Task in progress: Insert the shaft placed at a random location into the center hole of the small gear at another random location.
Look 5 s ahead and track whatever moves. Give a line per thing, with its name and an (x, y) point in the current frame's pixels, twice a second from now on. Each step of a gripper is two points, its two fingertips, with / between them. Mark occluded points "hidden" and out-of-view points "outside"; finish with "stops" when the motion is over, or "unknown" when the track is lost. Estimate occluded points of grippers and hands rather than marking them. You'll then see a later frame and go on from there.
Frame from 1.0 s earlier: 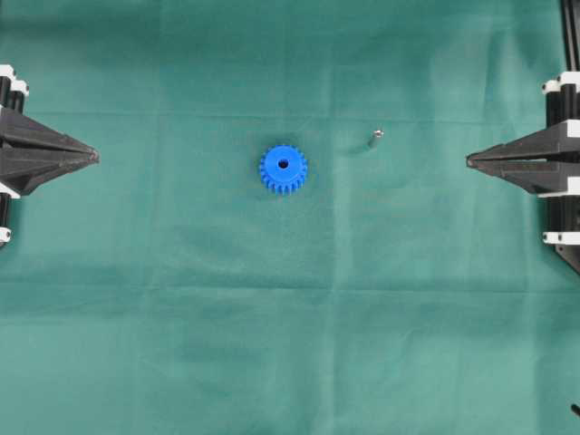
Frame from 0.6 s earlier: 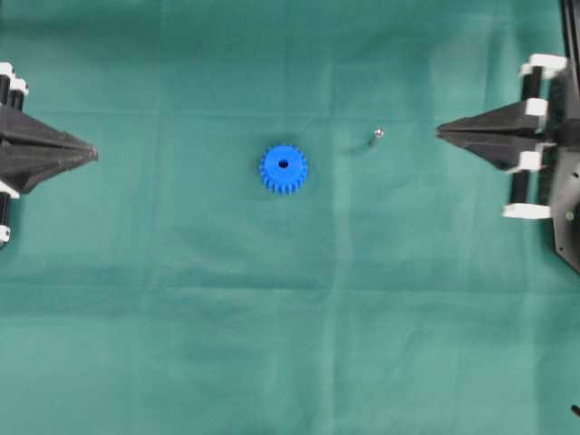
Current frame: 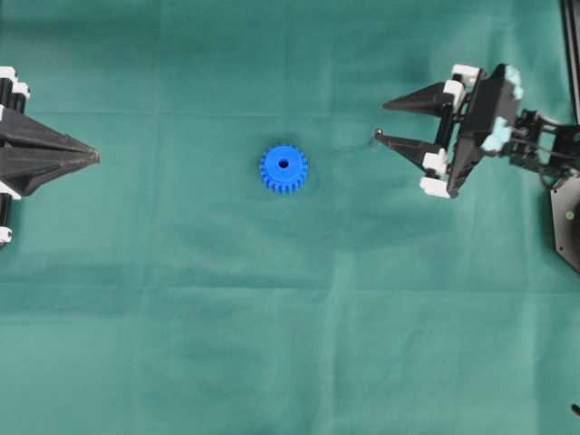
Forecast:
small metal shaft: (376, 138) (376, 138) (376, 137) (362, 134) (347, 131) (331, 132) (310, 141) (290, 150) (282, 154) (283, 155) (284, 158)
robot's right gripper: (379, 139)/(392, 101) (371, 141)/(386, 107) (375, 136)/(381, 121) (375, 130)/(380, 115) (368, 127)/(374, 112) (302, 133)/(307, 117) (274, 147)/(278, 130) (275, 153)/(279, 137) (274, 152)/(278, 136) (276, 151)/(280, 134) (278, 158)/(281, 142)

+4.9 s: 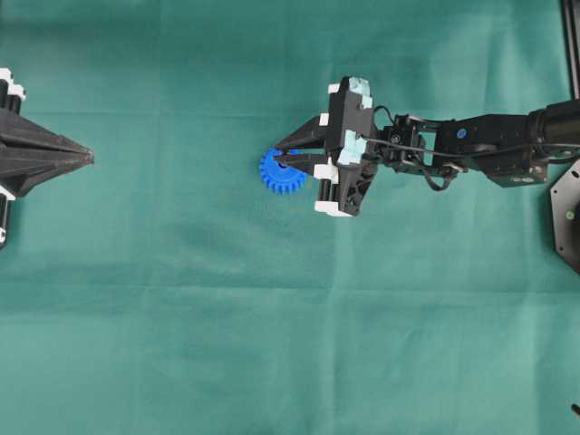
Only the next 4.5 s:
robot's right gripper: (277, 157)/(281, 141) (274, 161)/(278, 145) (276, 165)/(280, 149) (277, 165)/(281, 150) (269, 180)/(281, 133) (264, 160)/(276, 108) (323, 172)/(333, 117) (414, 175)/(419, 117) (420, 177)/(425, 118) (421, 179)/(426, 121)

